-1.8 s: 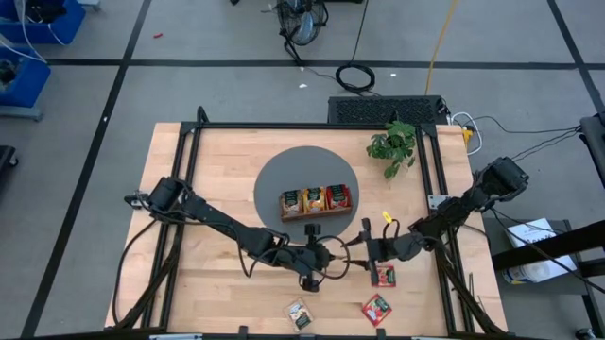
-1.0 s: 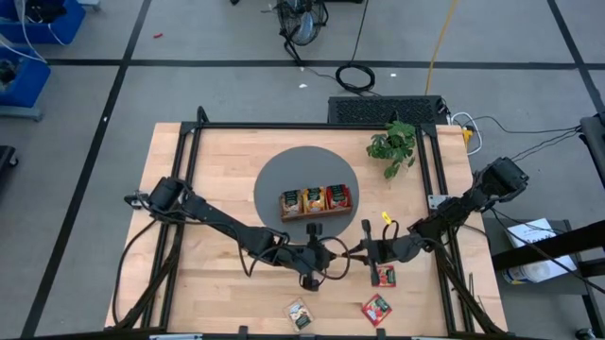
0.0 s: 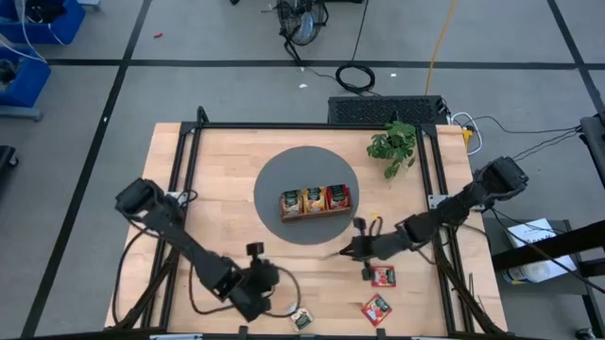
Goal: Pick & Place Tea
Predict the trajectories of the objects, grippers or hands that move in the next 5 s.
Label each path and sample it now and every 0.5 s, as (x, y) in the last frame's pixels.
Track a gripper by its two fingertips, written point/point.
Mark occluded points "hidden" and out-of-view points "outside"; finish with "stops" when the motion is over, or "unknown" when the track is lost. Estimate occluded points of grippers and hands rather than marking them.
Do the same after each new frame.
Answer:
green tea packet: (330, 255) (310, 200) hidden (292, 201) stops
robot's left gripper: (281, 266)/(282, 274) (276, 281)/(276, 283) (277, 282)/(277, 285) stops
robot's right gripper: (339, 253)/(339, 253) (317, 214)/(317, 214) (301, 201)/(301, 201) (295, 195)/(295, 195) stops

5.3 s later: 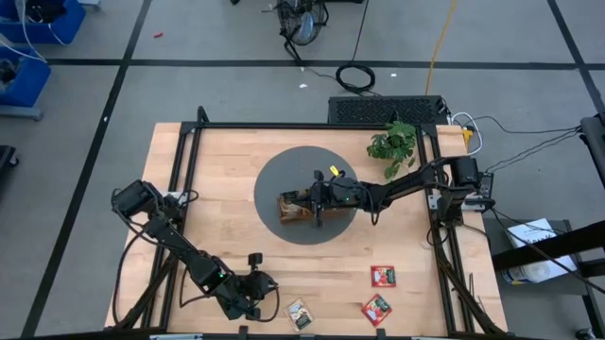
robot's left gripper: (279, 286)/(279, 288) (279, 286)/(279, 288) (279, 286)/(279, 288) (279, 285)/(279, 288) (285, 274)/(285, 277) (291, 251)/(292, 253) (294, 240)/(295, 242) (289, 230)/(290, 231) (289, 222)/(290, 224) (289, 230)/(290, 231) (295, 253)/(295, 256)
robot's right gripper: (291, 199)/(291, 199) (289, 204)/(289, 204) (291, 202)/(291, 202) (294, 204)/(294, 204) (292, 212)/(292, 203) (330, 188)/(330, 187) (347, 169)/(347, 169) (340, 179)/(340, 179) (337, 189)/(337, 189) (337, 192)/(337, 192) (343, 183)/(343, 183)

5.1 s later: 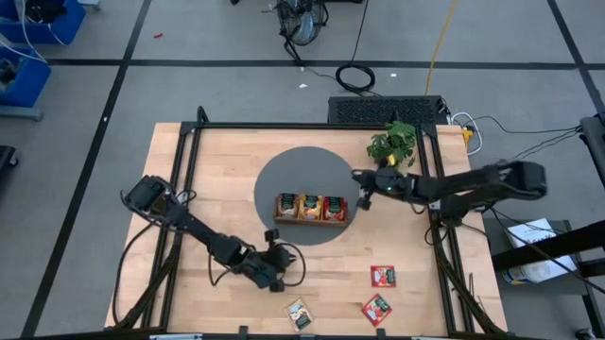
red tea packet: (383, 276) (383, 276) (383, 276) (383, 275) (375, 273) (370, 270) (363, 270) (353, 271) (342, 267) (333, 264) (333, 264)
robot's left gripper: (296, 256)/(296, 258) (303, 271)/(302, 273) (301, 284)/(300, 286) (302, 281)/(302, 283) (303, 278)/(302, 280) (308, 281)/(308, 284) (307, 281)/(307, 284) (306, 284)/(305, 286) (311, 282)/(310, 284) (317, 274)/(317, 276) (320, 266)/(319, 268)
robot's right gripper: (349, 177)/(349, 177) (364, 234)/(364, 234) (384, 278)/(384, 278) (393, 279)/(393, 279) (375, 269)/(375, 269) (351, 262)/(351, 262) (371, 265)/(371, 265) (358, 271)/(358, 271) (333, 262)/(333, 262) (327, 265)/(327, 265) (344, 267)/(344, 264)

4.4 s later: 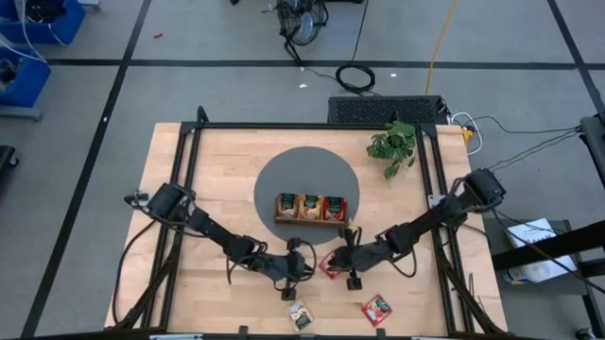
robot's left gripper: (315, 272)/(315, 275) (320, 270)/(319, 272) (318, 274)/(318, 276) (319, 270)/(318, 272) (324, 274)/(323, 276) (323, 274)/(322, 276) (320, 261)/(320, 263) (327, 261)/(326, 264) (325, 284)/(324, 286) (330, 280)/(330, 281) (337, 278)/(337, 278)
robot's right gripper: (327, 264)/(327, 264) (342, 265)/(342, 264) (352, 262)/(354, 254) (348, 258)/(351, 253) (351, 264)/(353, 258) (350, 259)/(352, 254) (349, 259)/(351, 254) (350, 264)/(352, 258) (351, 266)/(352, 260) stops

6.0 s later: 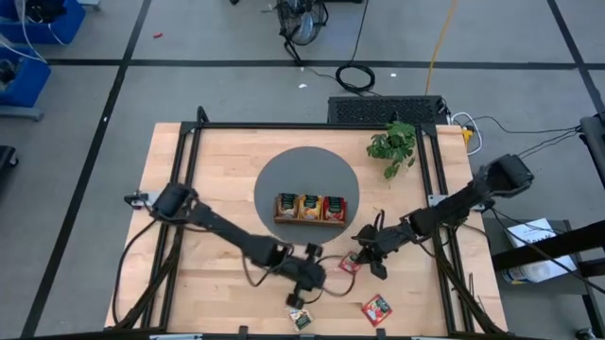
red tea packet: (352, 263) hidden hidden hidden hidden hidden (333, 207) stops
robot's left gripper: (326, 283)/(325, 284) (308, 303)/(307, 305) (306, 305)/(306, 306) (303, 305)/(302, 307) (308, 302)/(307, 304) (303, 302)/(303, 304) (303, 299)/(302, 300) (300, 302)/(299, 303) (301, 300)/(300, 302) (299, 297)/(298, 299) (304, 273)/(304, 274)
robot's right gripper: (353, 263)/(353, 263) (347, 235)/(347, 235) (337, 212)/(337, 212) (335, 208)/(335, 208) (333, 212)/(333, 210) (331, 217)/(330, 211) (333, 199)/(333, 193) (345, 256)/(345, 256) (357, 266)/(357, 266) (333, 261)/(333, 261) (326, 271)/(326, 271)

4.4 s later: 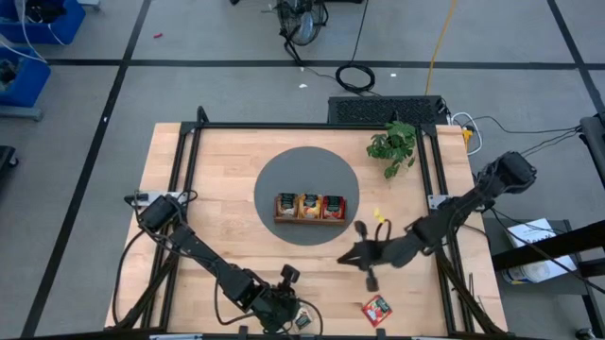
green tea packet: (299, 314) (299, 314) (299, 314) (299, 315) (299, 315) (302, 309) (306, 297) (307, 280) (306, 277) (308, 279) (316, 283)
robot's left gripper: (300, 299)/(300, 301) (302, 276)/(302, 277) (315, 273)/(315, 274) (308, 299)/(307, 301) (305, 304)/(305, 306) (292, 324)/(292, 325) (300, 305)/(300, 307) (310, 295)/(310, 297) (297, 282)/(297, 284) (294, 269)/(294, 271) (301, 279)/(302, 280)
robot's right gripper: (339, 261)/(339, 261) (325, 269)/(325, 269) (342, 275)/(342, 275) (350, 288)/(350, 288) (352, 283)/(352, 283) (351, 281)/(351, 281) (350, 278)/(350, 278) (346, 281)/(346, 281) (332, 284)/(332, 284) stops

